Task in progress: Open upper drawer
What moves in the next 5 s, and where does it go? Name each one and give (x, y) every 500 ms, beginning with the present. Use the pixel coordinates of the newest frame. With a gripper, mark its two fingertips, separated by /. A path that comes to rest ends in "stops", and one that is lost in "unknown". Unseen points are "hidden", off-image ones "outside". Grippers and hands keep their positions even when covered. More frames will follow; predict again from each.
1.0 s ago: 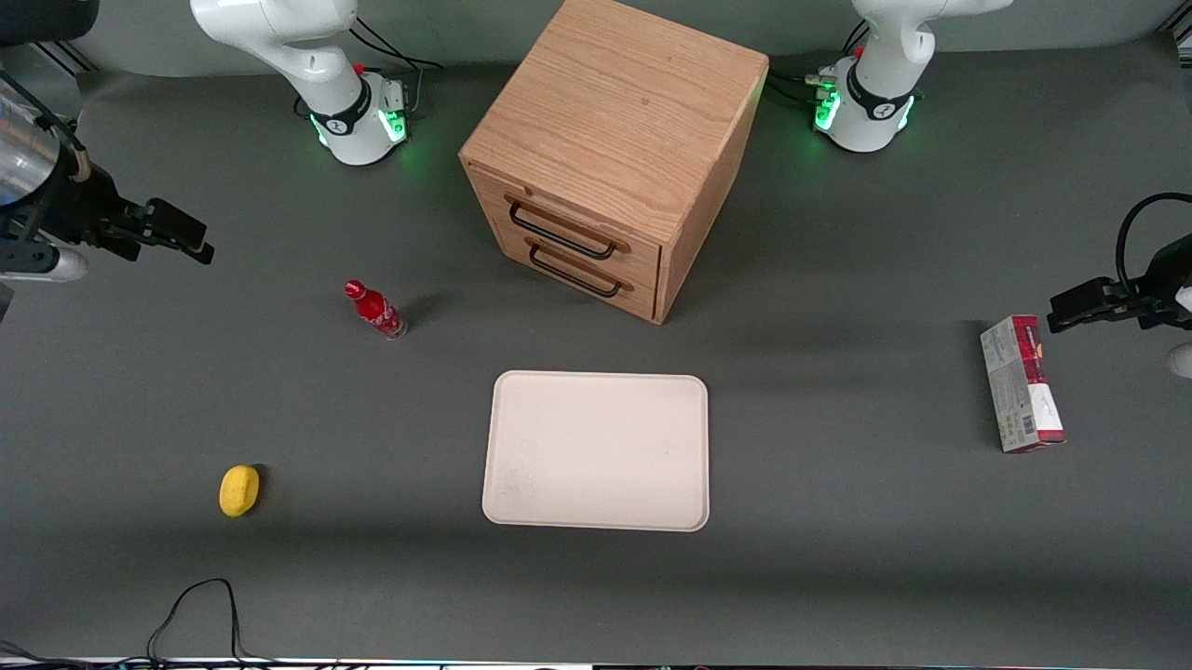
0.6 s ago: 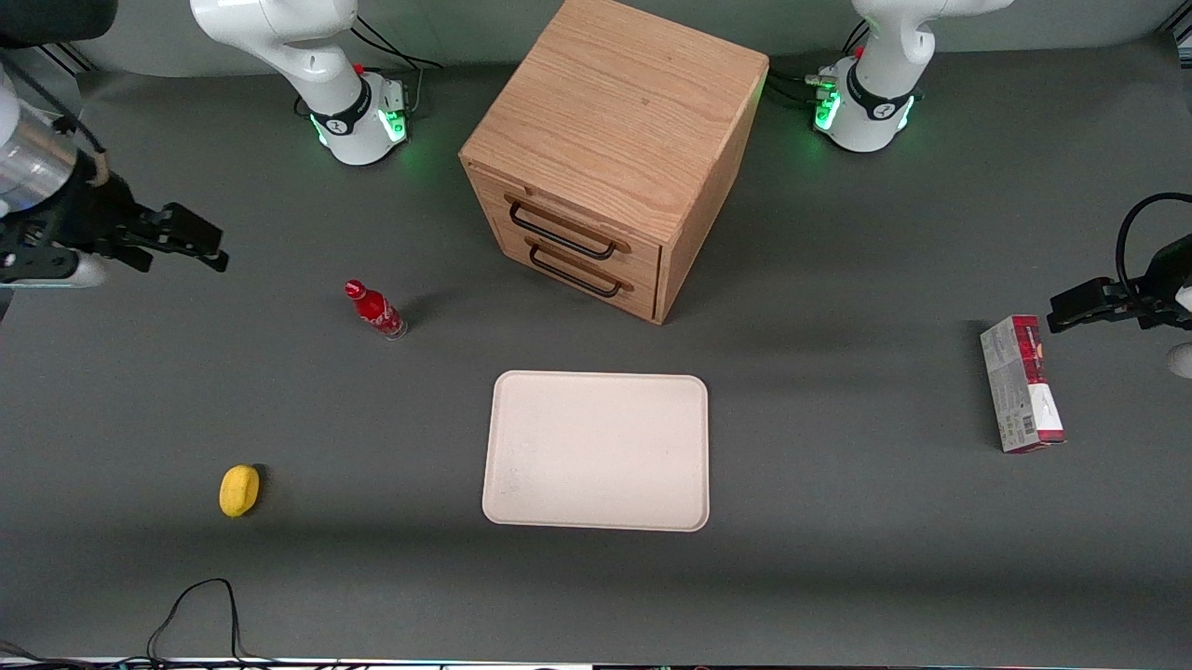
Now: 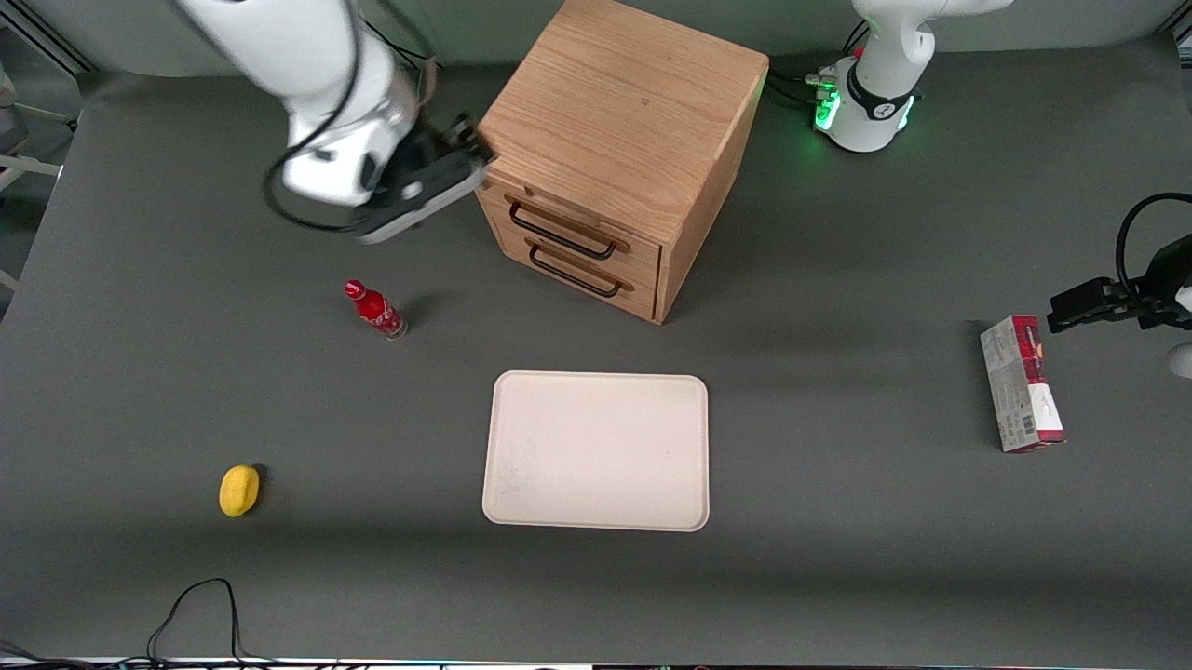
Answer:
wooden upper drawer with black handle: (602, 162) (602, 162) (602, 162) (602, 162) (602, 162) (602, 162) (602, 162) (600, 165) (571, 219) (540, 274) (531, 289)
gripper: (416, 222)/(481, 186) (504, 216)/(550, 164) (540, 252)/(572, 199) (517, 283)/(543, 229) (520, 290)/(545, 237) (530, 291)/(555, 238) (543, 282)/(567, 229) (533, 294)/(557, 241) (489, 350)/(513, 295) (448, 409)/(472, 353) (401, 452)/(435, 392)

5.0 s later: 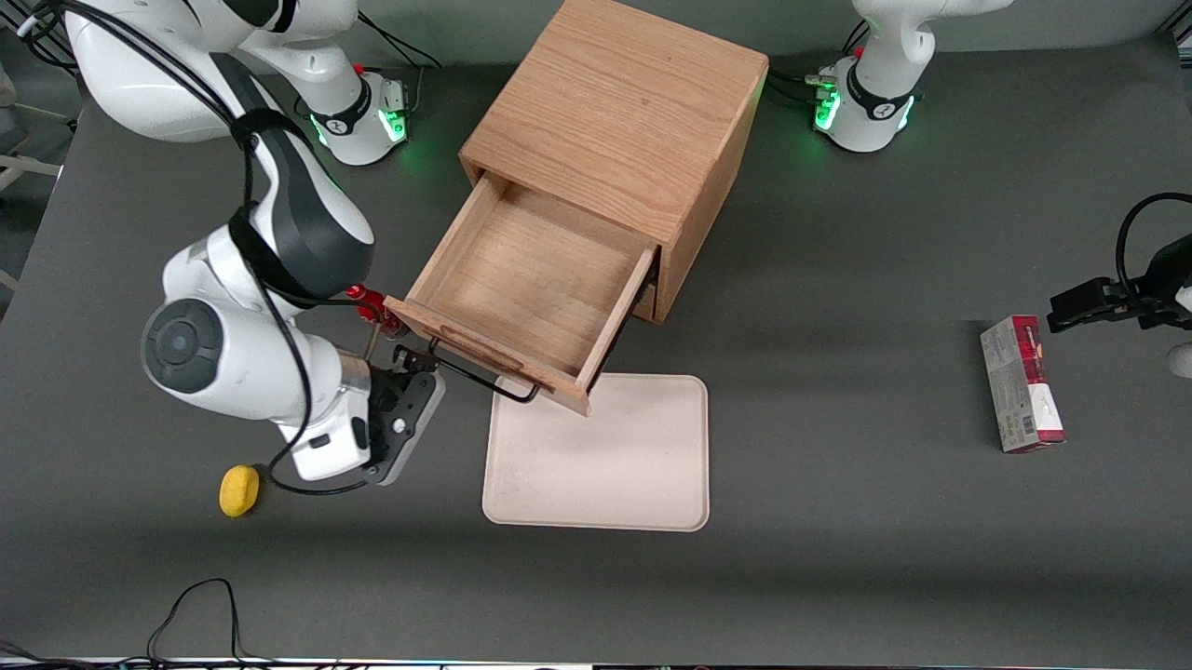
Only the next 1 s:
gripper: (403, 449)/(437, 390) (259, 455)/(312, 398) (148, 284)/(216, 274)

